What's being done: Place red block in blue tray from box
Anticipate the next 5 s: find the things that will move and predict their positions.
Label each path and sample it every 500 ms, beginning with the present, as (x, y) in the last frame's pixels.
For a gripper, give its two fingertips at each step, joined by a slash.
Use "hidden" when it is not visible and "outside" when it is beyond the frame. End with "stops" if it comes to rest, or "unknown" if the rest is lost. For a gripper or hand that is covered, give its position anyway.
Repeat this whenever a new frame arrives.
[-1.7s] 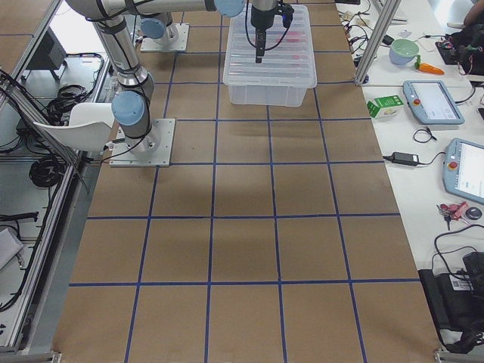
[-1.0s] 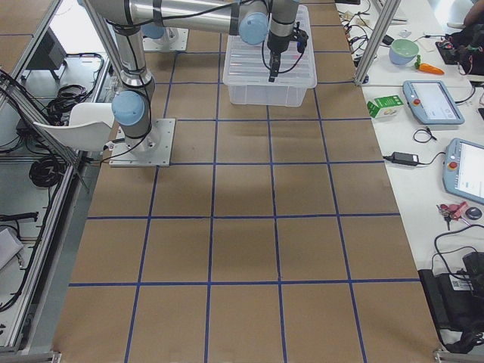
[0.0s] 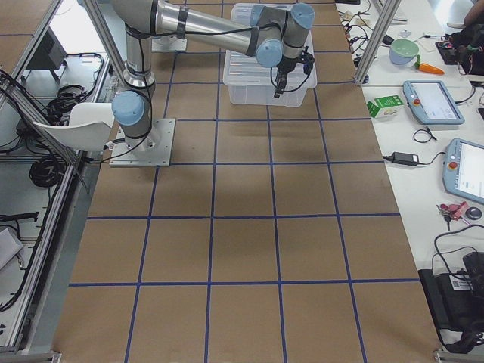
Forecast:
clear plastic box lid: (270, 45) (270, 45) (270, 46) (271, 51) (272, 57) (272, 60) (271, 62) (270, 67) (270, 71) stops
robot's right gripper: (277, 82)/(276, 97) (277, 85)/(276, 99) (278, 90)/(277, 105) (281, 94)/(279, 109) (280, 97)/(281, 111) (280, 99)/(282, 113) (280, 105)/(282, 120) (279, 110)/(283, 124) (279, 114)/(284, 129) (280, 99)/(284, 114) (272, 79)/(273, 95)

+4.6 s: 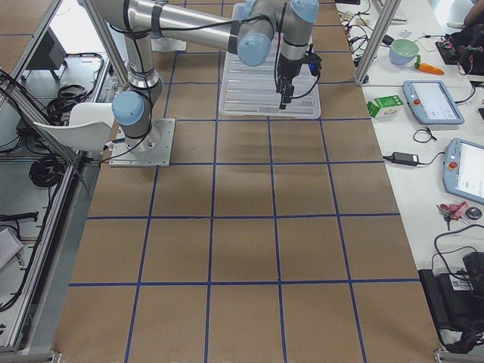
robot's left gripper: outside outside outside (258, 1)/(259, 11) (256, 11)/(258, 21) (255, 18)/(256, 28) (254, 24)/(256, 34) (254, 29)/(256, 38) (253, 35)/(255, 44) (253, 39)/(256, 47) (255, 40)/(256, 44)
robot's right gripper: (279, 93)/(282, 109) (272, 80)/(272, 95) stops

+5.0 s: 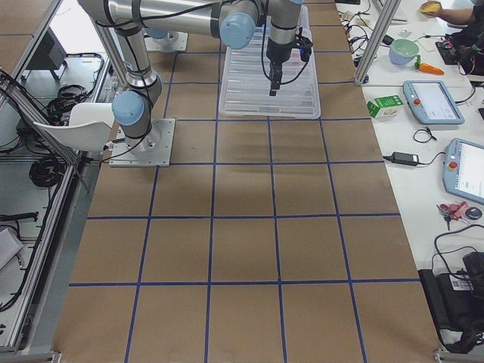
clear plastic box lid: (270, 71) (270, 71) (270, 71) (270, 71) (270, 71) (270, 71) (270, 69) (270, 67) (270, 64) (270, 60) (270, 55)
robot's left gripper: (255, 40)/(256, 44) (255, 30)/(256, 33) (259, 0)/(259, 4) outside outside (266, 9)/(266, 12) (266, 13)/(266, 16) (266, 6)/(266, 11) outside outside outside
robot's right gripper: (272, 79)/(272, 95) (272, 80)/(272, 96) (272, 81)/(272, 97) (274, 87)/(274, 103) (277, 108)/(276, 125) (274, 119)/(272, 136) (274, 121)/(273, 138) (274, 119)/(274, 135) (275, 113)/(276, 129) (276, 107)/(278, 123) (276, 98)/(278, 114)

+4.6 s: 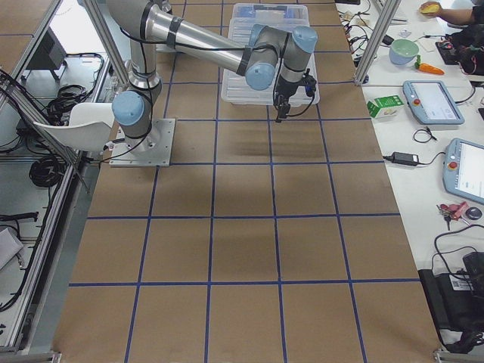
clear plastic box lid: (270, 59) (269, 54) (269, 48) (268, 44) stops
robot's right gripper: (276, 106)/(278, 121) (276, 97)/(277, 112) (275, 90)/(276, 105) (274, 88)/(276, 102) (274, 88)/(275, 102) (279, 83)/(280, 97) (277, 65)/(278, 80) (267, 57)/(266, 72) (261, 54)/(261, 69) stops

